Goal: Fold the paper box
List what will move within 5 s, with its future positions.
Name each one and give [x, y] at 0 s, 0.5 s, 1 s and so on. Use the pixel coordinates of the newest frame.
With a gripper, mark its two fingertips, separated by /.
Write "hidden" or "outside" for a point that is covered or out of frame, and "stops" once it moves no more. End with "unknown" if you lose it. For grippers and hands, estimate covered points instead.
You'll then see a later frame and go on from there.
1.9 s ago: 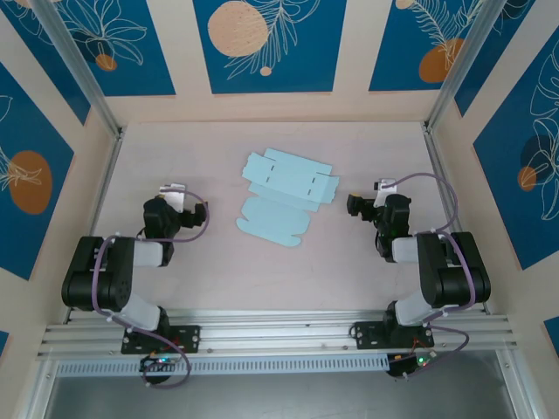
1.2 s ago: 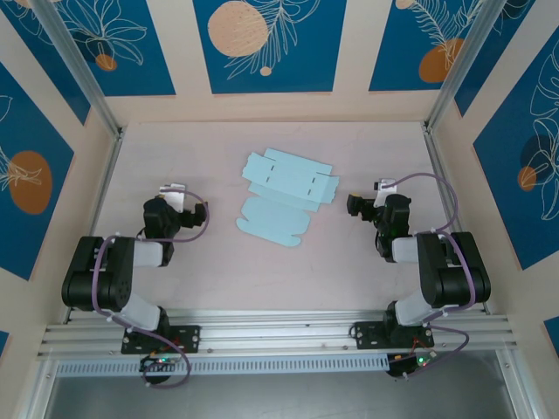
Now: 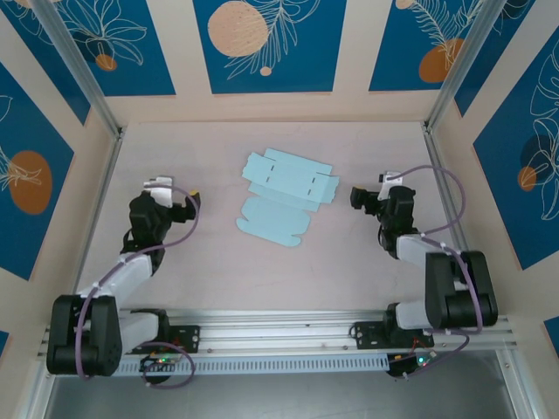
light blue paper box: [284, 196] [284, 196] [284, 196] [284, 196] [284, 196] [281, 199] [279, 197] [281, 196] [278, 191] [275, 185] [273, 179]
robot's left gripper: [162, 189]/[193, 191] [185, 177]/[212, 175] [223, 181]/[246, 180] [243, 160]/[260, 158] [252, 162]/[265, 161] [261, 165]/[261, 165] [261, 149]/[261, 149] [258, 157]/[258, 157] [250, 151]/[250, 151] [238, 140]/[243, 145] [213, 104]/[229, 125]
robot's right gripper: [359, 188]/[388, 189] [361, 178]/[390, 187] [335, 177]/[360, 188] [328, 169]/[349, 182] [325, 171]/[346, 184] [326, 166]/[347, 175] [314, 159]/[333, 156] [307, 178]/[319, 174] [309, 177]/[315, 176] [310, 164]/[311, 164] [305, 162]/[306, 162]

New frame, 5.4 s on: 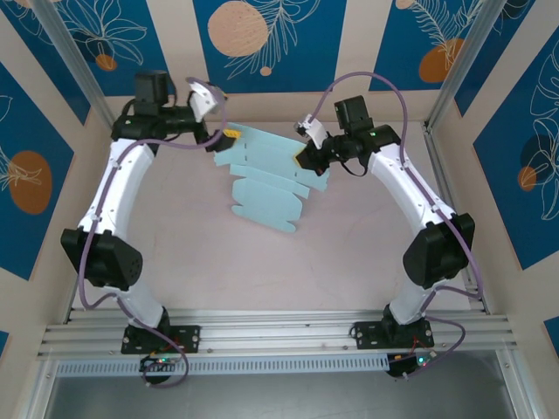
light blue paper box: [271, 174] [267, 181] [266, 187] [265, 192] [270, 189] [275, 189] [281, 194] [286, 200] [289, 196] [291, 195] [294, 191]
robot's left gripper: [228, 100]/[241, 133] [251, 123]/[256, 158] [261, 135]/[262, 161] [264, 152]/[264, 160] [269, 158]/[269, 158] [277, 156]/[277, 156] [285, 167]/[285, 167] [286, 172]/[286, 173] [288, 172]/[288, 172] [290, 170]/[290, 170] [293, 167]/[293, 168]
robot's right gripper: [294, 159]/[295, 158] [289, 165]/[289, 164] [288, 167]/[288, 166] [288, 167]/[289, 166] [293, 166]/[300, 157] [315, 165]/[332, 156] [340, 171]/[359, 173] [347, 183]/[363, 191] [342, 183]/[357, 193] [347, 184]/[361, 195] [352, 184]/[367, 194]

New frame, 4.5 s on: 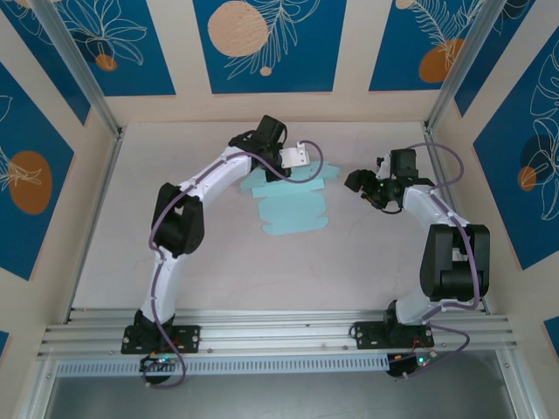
light blue paper box: [291, 195] [294, 191] [296, 198] [298, 204] [298, 203] [301, 197] [305, 192] [307, 189] stops
robot's left gripper: [290, 170]/[290, 170] [293, 167]/[293, 168] [294, 175]/[294, 176] [298, 178]/[298, 179] [299, 174]/[299, 176] [300, 171]/[300, 174] [305, 166]/[306, 169] stops
robot's right gripper: [347, 184]/[361, 195] [352, 184]/[367, 194] [364, 184]/[379, 195] [361, 180]/[373, 190] [349, 181]/[359, 190] [342, 166]/[355, 174] [344, 165]/[356, 174] [342, 190]/[353, 200] [343, 162]/[355, 171] [329, 153]/[340, 165] [317, 158]/[324, 167]

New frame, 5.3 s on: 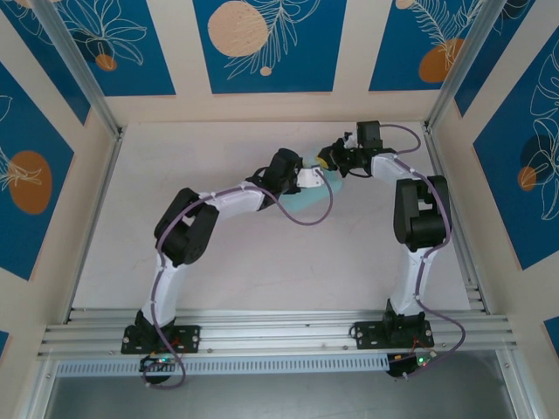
light blue paper box: [302, 180] [303, 173] [303, 178] [304, 183] [303, 188] [300, 195] [302, 192] [303, 194] [304, 197] [303, 194] [302, 191]
robot's left gripper: [303, 165]/[305, 176] [299, 166]/[303, 185] [296, 172]/[298, 188] [302, 181]/[302, 181] [298, 162]/[298, 162] [296, 173]/[296, 173] [296, 165]/[296, 165] [292, 169]/[292, 169] [292, 167]/[292, 167] [295, 162]/[295, 162] [295, 160]/[295, 160]
robot's right gripper: [317, 158]/[317, 158] [315, 159]/[316, 159] [314, 168]/[315, 168] [320, 175]/[323, 181] [337, 184]/[346, 191] [336, 153]/[345, 161] [327, 142]/[337, 150] [319, 144]/[328, 152] [320, 145]/[329, 152] [319, 141]/[330, 148] [312, 147]/[324, 154]

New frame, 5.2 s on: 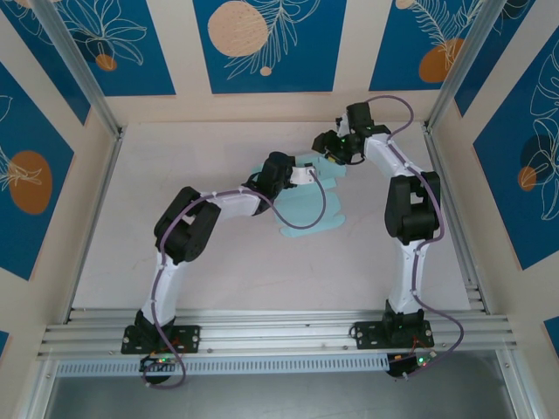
robot's right gripper: [313, 149]/[325, 156] [312, 154]/[324, 161] [309, 151]/[314, 155] [331, 160]/[340, 170] [331, 182]/[340, 191] [324, 173]/[333, 181] [323, 169]/[331, 175] [328, 174]/[338, 181] [327, 173]/[334, 178] [315, 173]/[322, 176] [313, 170]/[319, 173]

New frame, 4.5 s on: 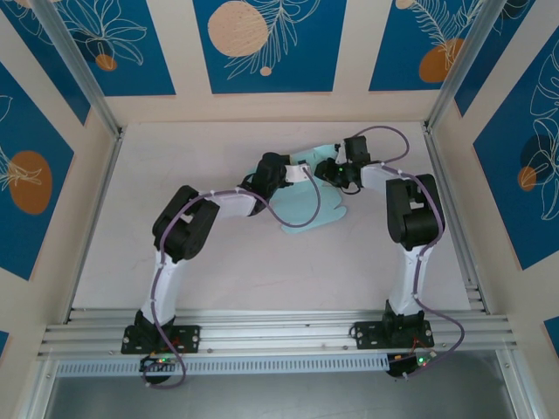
robot's right gripper: [315, 173]/[322, 176] [313, 170]/[319, 173] [310, 174]/[316, 178] [346, 161]/[353, 167] [348, 159]/[353, 166] [348, 159]/[352, 166] [353, 151]/[357, 158] [339, 155]/[342, 162] [334, 164]/[337, 171] [332, 165]/[335, 171] [329, 169]/[333, 175]

